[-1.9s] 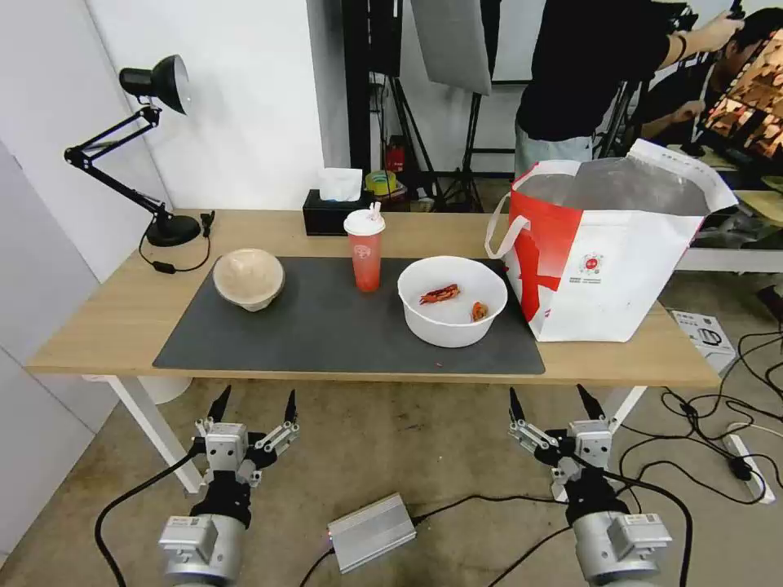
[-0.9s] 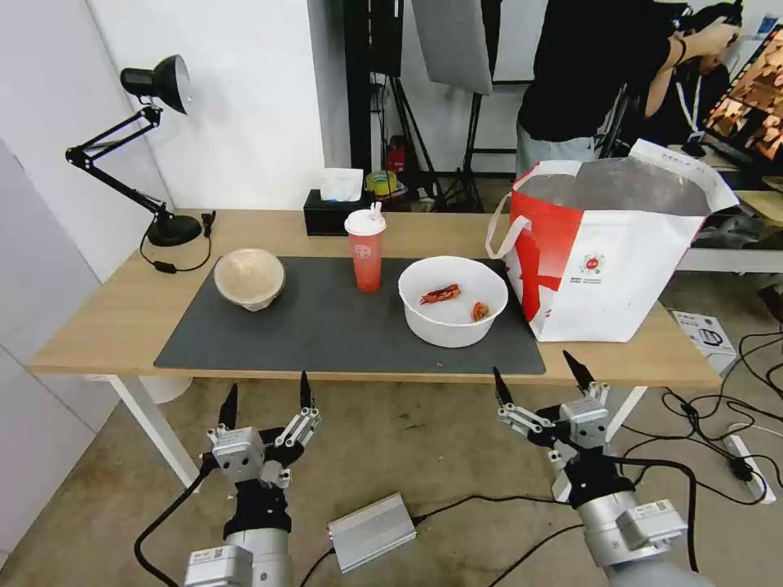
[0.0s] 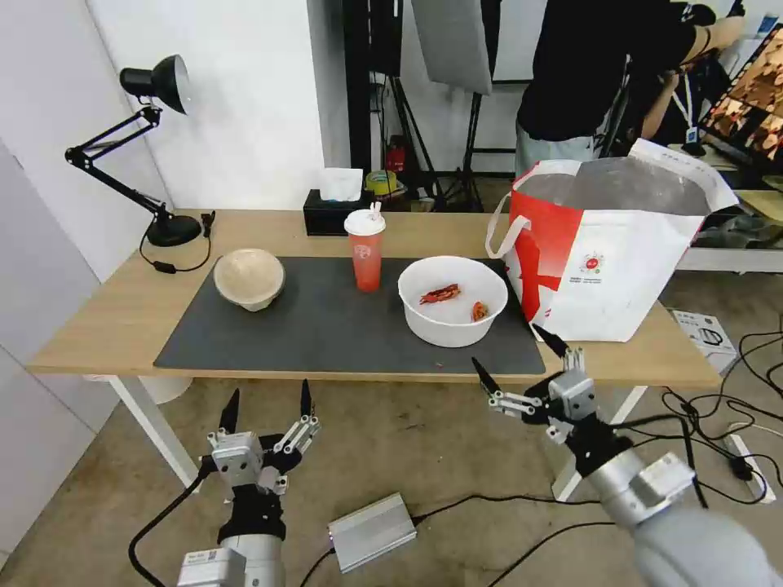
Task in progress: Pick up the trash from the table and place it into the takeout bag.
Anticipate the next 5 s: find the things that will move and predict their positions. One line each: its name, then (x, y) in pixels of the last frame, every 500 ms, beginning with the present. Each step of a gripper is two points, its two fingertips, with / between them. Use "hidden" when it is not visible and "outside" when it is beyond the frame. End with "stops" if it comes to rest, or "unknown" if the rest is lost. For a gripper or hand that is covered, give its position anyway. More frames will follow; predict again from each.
robot's right gripper: (537, 329)/(476, 362) (518, 281)/(467, 326) (495, 264)/(462, 319) (483, 276)/(465, 334) (463, 276)/(454, 332) (445, 288)/(447, 342) (440, 296)/(446, 348) (446, 296)/(452, 344) (451, 296)/(458, 342) (455, 303)/(463, 348) (450, 315)/(456, 345)

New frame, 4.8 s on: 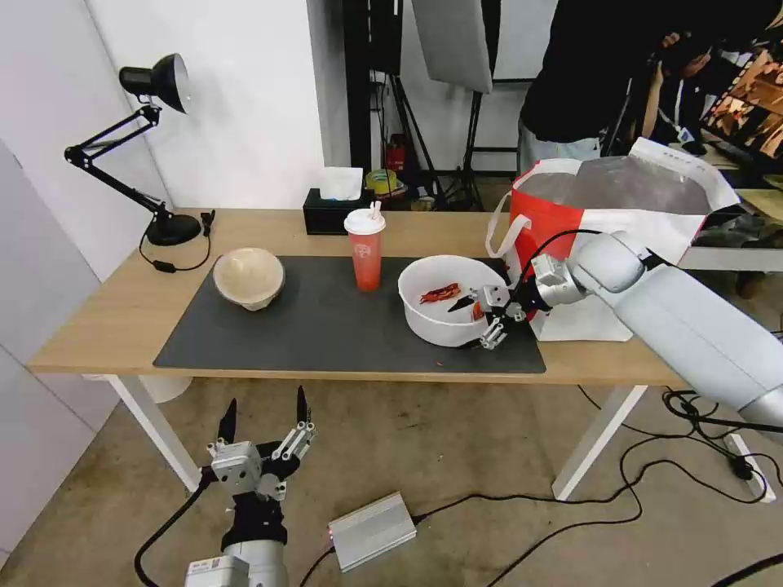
white plastic bowl with food scraps: (451, 301) (451, 301) (456, 297) (459, 284) (447, 286) (442, 301) (448, 278) (461, 230) (475, 182) (495, 141) (521, 120)
robot's right gripper: (452, 309)/(460, 347) (451, 326)/(454, 341) (454, 335)/(454, 335) (455, 322)/(455, 323) (445, 329)/(445, 329) (442, 351)/(442, 351) (456, 351)/(456, 351) (468, 313)/(468, 313) (479, 238)/(479, 238) (486, 179)/(486, 179) (512, 150)/(512, 150)

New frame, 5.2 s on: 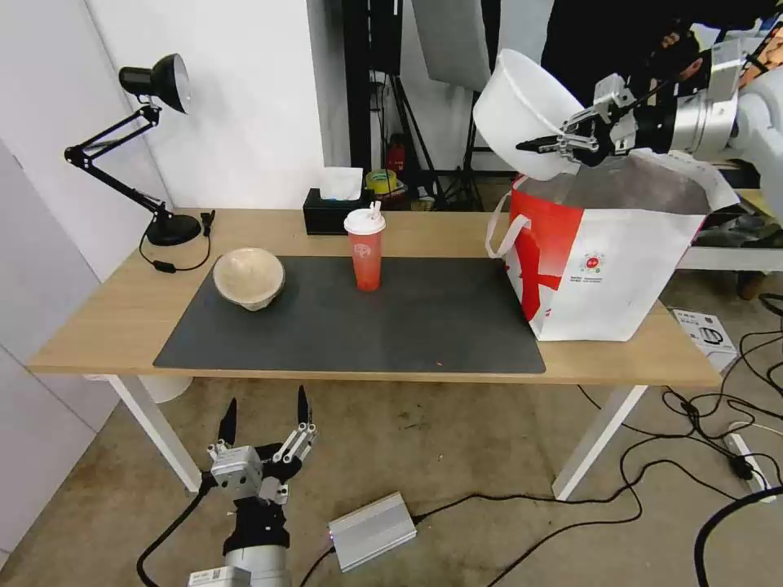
white plastic bowl with food scraps: (532, 116) (538, 138) (544, 160) (550, 173) (555, 187) (562, 193) (568, 198) (565, 217) (563, 236) stops
robot's left gripper: (233, 405)/(303, 390) (239, 406)/(307, 391) (241, 408)/(309, 393) (244, 409)/(311, 394) (247, 411)/(314, 397) (249, 411)/(317, 397) (249, 409)/(317, 395) (246, 407)/(315, 393) stops
robot's right gripper: (521, 144)/(521, 145) (538, 149)/(538, 149) (532, 176)/(531, 176) (536, 183)/(536, 183) (545, 169)/(540, 176) (560, 156)/(545, 177) (565, 165)/(547, 197) (570, 173)/(553, 210) (576, 164)/(561, 204) (582, 156)/(568, 200) (583, 118)/(559, 160)

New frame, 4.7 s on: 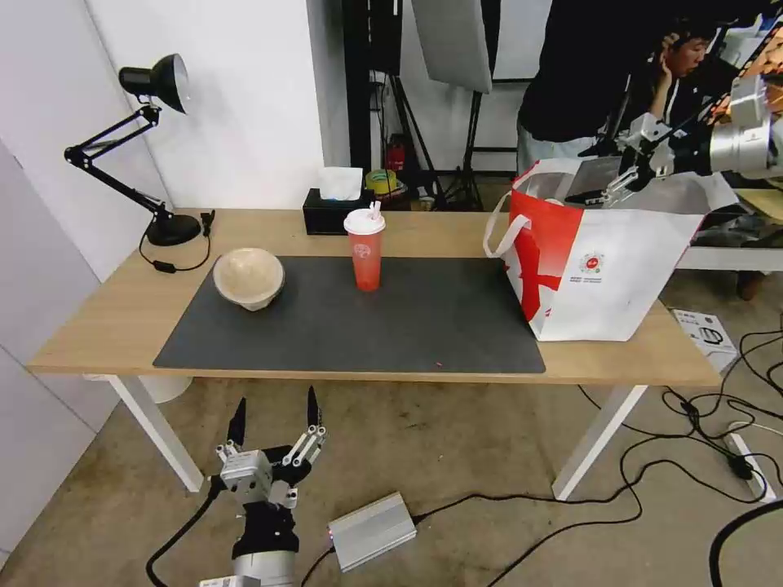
robot's left gripper: (243, 405)/(312, 391) (240, 404)/(310, 390) (239, 403)/(309, 389) (230, 401)/(301, 385) (230, 402)/(302, 387) (228, 403)/(300, 387) stops
robot's right gripper: (583, 154)/(570, 198) (590, 104)/(554, 140) (604, 85)/(550, 114) (627, 146)/(554, 145) (599, 255)/(528, 253) (567, 330)/(497, 332) (560, 383)/(494, 384) (555, 409)/(490, 410) (553, 403)/(488, 406) (539, 367)/(473, 378) (478, 310)/(420, 344)

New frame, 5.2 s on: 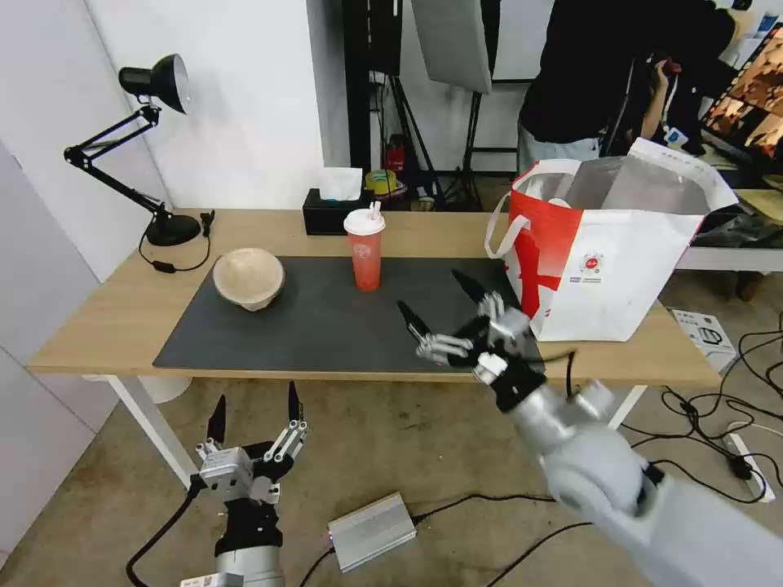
robot's right gripper: (453, 273)/(401, 304) (425, 241)/(376, 269) (399, 241)/(353, 263) (392, 244)/(345, 263) (396, 247)/(350, 261) (395, 244)/(350, 251) (386, 249)/(344, 255) (381, 242)/(339, 248) (385, 241)/(344, 246) (385, 240)/(349, 245) (371, 240)/(356, 242)

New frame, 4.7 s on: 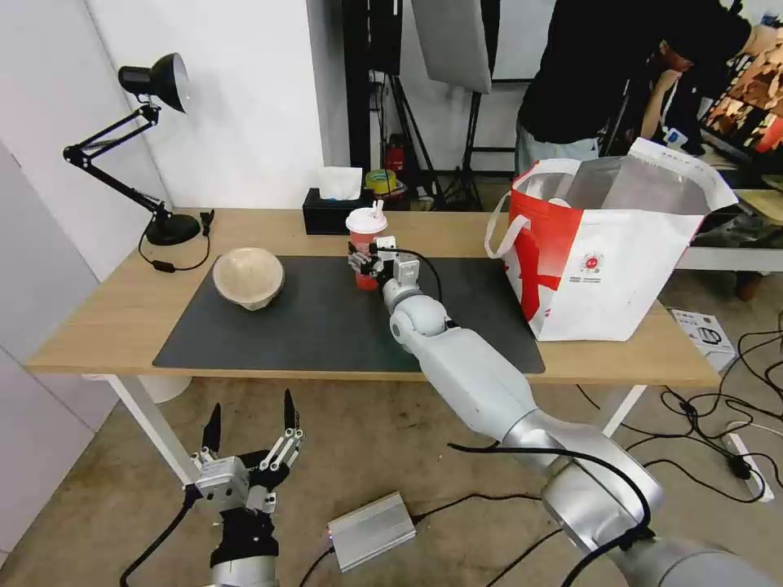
red cup with white lid and straw: (366, 248) (365, 242) (383, 226) (424, 192) (484, 165) (548, 132) (605, 107) (624, 132) (613, 167) (602, 185) hidden
robot's left gripper: (217, 410)/(289, 394) (216, 410)/(288, 393) (211, 406)/(284, 389) (213, 404)/(286, 387) (214, 398)/(288, 382) stops
robot's right gripper: (380, 240)/(350, 244) (367, 236)/(357, 238) (380, 220)/(379, 221) (418, 188)/(416, 188) (475, 164)/(473, 164) (544, 118)/(542, 118) (598, 99)/(595, 99) (625, 125)/(623, 125) (612, 159)/(610, 159) (618, 191)/(592, 196) (656, 184)/(599, 200)

